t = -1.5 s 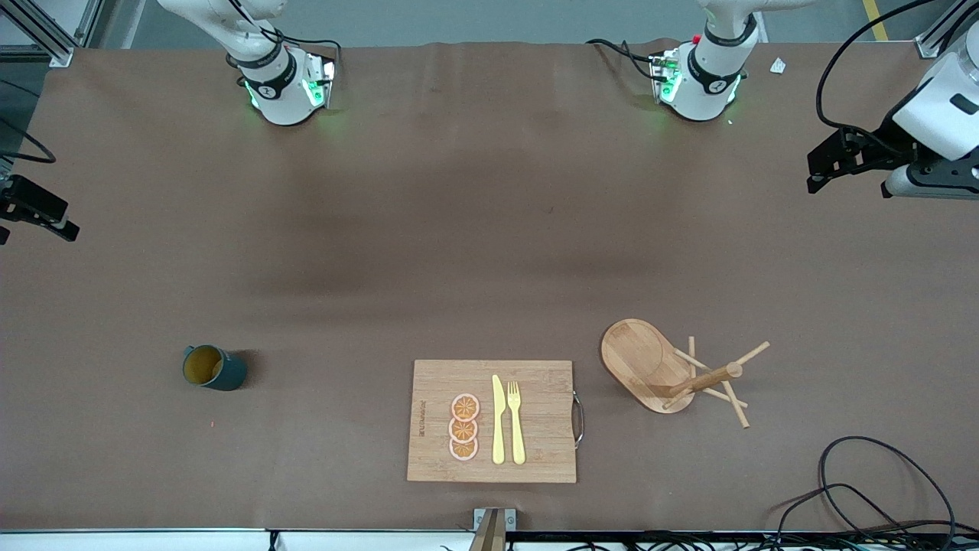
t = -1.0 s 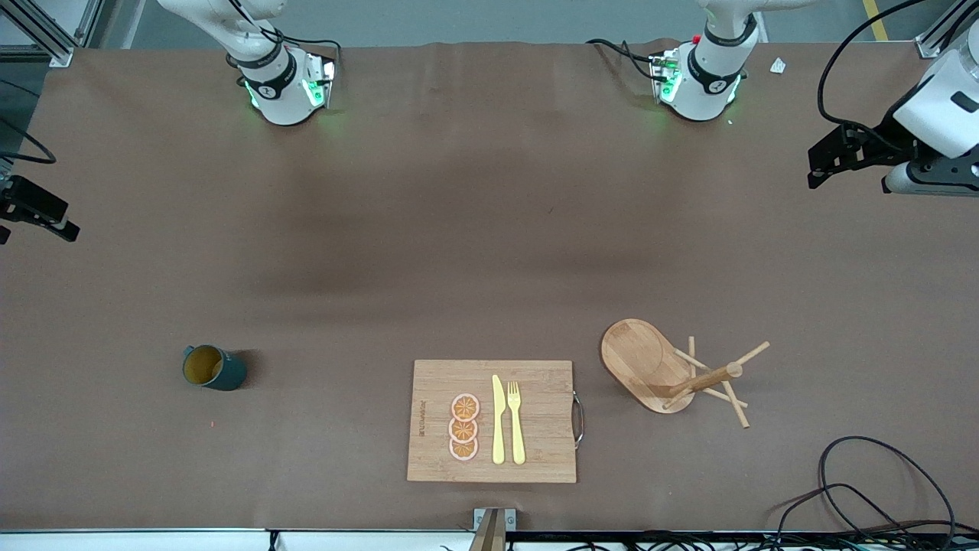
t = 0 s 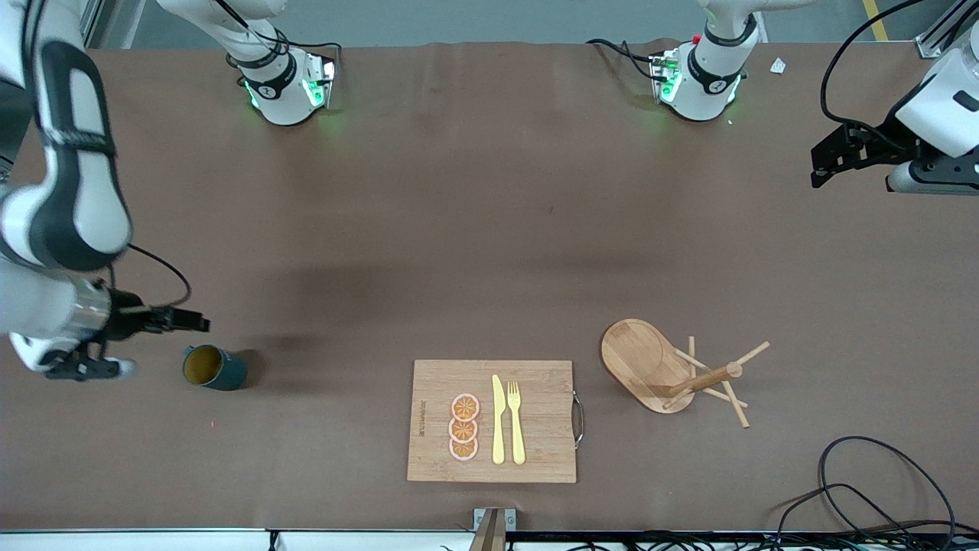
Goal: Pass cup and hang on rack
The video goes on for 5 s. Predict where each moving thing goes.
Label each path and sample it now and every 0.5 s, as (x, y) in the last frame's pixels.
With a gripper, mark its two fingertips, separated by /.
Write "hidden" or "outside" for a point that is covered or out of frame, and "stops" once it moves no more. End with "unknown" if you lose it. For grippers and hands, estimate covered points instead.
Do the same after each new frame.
dark teal cup: (214, 367) (214, 372) (214, 376) (229, 378) (335, 365) (477, 327) (534, 312) stops
robot's left gripper: (815, 183)/(884, 186) (815, 184)/(883, 187) (812, 187)/(880, 190) (811, 187)/(879, 191) (810, 188)/(877, 192) (808, 189)/(875, 193) (803, 195)/(869, 199) (775, 201)/(840, 205) (708, 221)/(768, 217) (605, 263)/(654, 243) (541, 298)/(578, 267)
robot's right gripper: (163, 328)/(206, 327) (204, 365)/(243, 366) (218, 368)/(232, 369) (223, 376)/(225, 375) (340, 355)/(342, 354) (483, 317)/(484, 317) (538, 304)/(545, 301) (476, 337)/(516, 332) (292, 375)/(341, 382) (136, 349)/(186, 350) (53, 275)/(110, 271)

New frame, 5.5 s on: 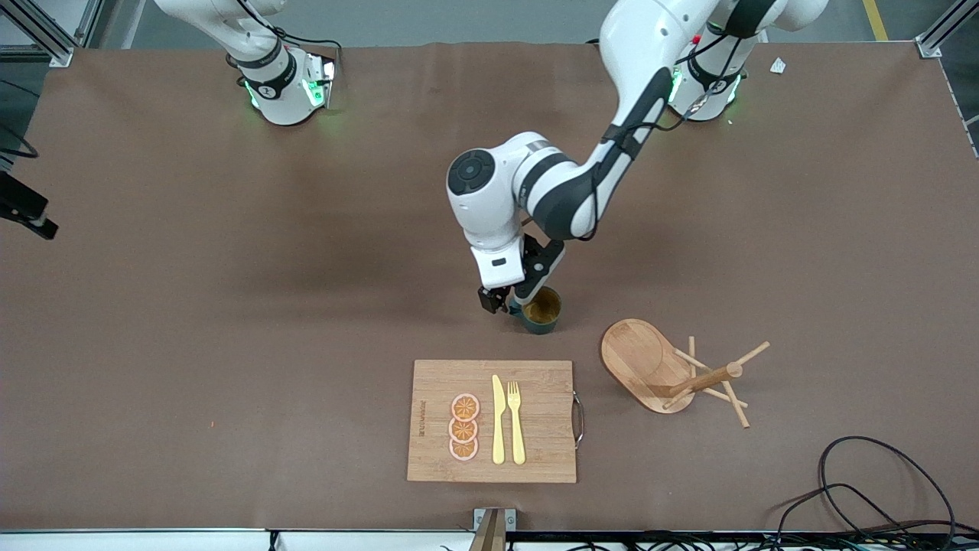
dark teal cup: (537, 309) (537, 309) (537, 309) (537, 309) (540, 311) (539, 312) (568, 330) (593, 331) (632, 323) (633, 327) (646, 336)
robot's left gripper: (503, 308)/(529, 274) (503, 309)/(523, 275) (503, 321)/(522, 288) (507, 323)/(525, 293) (514, 312)/(521, 300) (508, 306)/(513, 298) (542, 323)/(547, 313) (569, 318)/(573, 308) (633, 311)/(637, 301) (633, 317)/(636, 307) (648, 330)/(650, 320)

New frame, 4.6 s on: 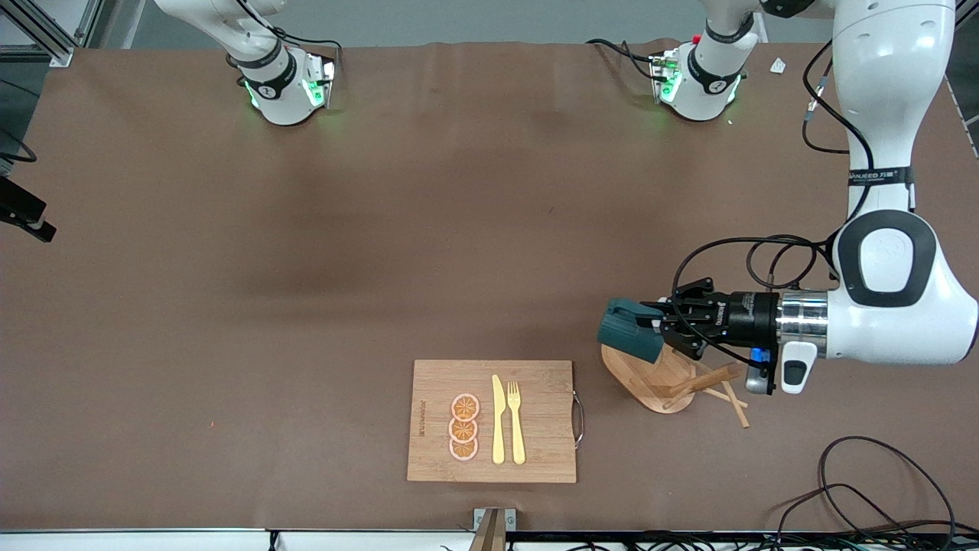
dark teal cup: (632, 329) (651, 339) (667, 347) (674, 353) stops
robot's left gripper: (638, 320)/(641, 310) (655, 334)/(657, 324) (679, 339)/(680, 329) (689, 347)/(689, 336) (690, 350)/(690, 339) (699, 360)/(698, 336) (717, 374)/(713, 324) (728, 321)/(738, 279) (711, 255)/(756, 230) (804, 220)/(867, 212) (808, 191)/(876, 185)

